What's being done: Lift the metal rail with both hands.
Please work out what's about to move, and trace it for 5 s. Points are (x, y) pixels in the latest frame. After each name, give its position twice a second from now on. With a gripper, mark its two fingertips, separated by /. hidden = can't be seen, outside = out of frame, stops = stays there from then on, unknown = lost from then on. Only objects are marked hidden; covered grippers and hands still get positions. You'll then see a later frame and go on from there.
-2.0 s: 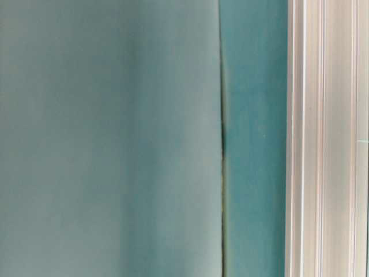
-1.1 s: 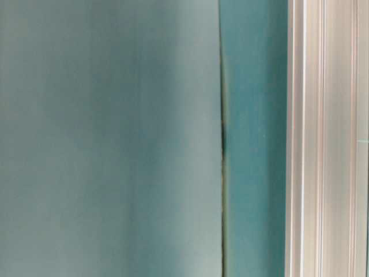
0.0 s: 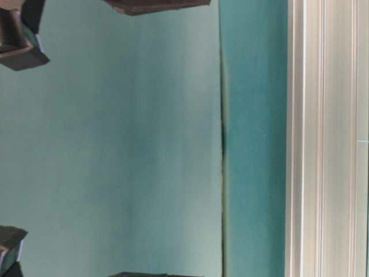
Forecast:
silver metal rail: (327, 140) (327, 140) (327, 140) (327, 140) (327, 140) (326, 140) (324, 140) (321, 140) (215, 137) (75, 136) (1, 139)
left gripper: outside outside outside (314, 276)/(305, 275) (332, 276)/(320, 275) (331, 276)/(319, 274) (329, 276)/(317, 275) (329, 276)/(317, 275) outside outside outside
right gripper: (210, 2)/(208, 0) (235, 9)/(234, 4) (277, 3)/(274, 1) (316, 3)/(307, 1) (332, 2)/(321, 2) (334, 1)/(324, 1) (332, 0)/(323, 0) (332, 0)/(323, 0) outside outside outside

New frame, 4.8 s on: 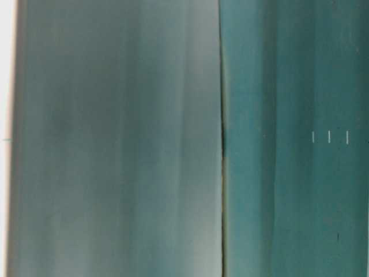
silver metal rail: (1, 139) hidden hidden hidden hidden hidden (205, 146) (286, 149) (317, 144) (324, 141) (328, 141)

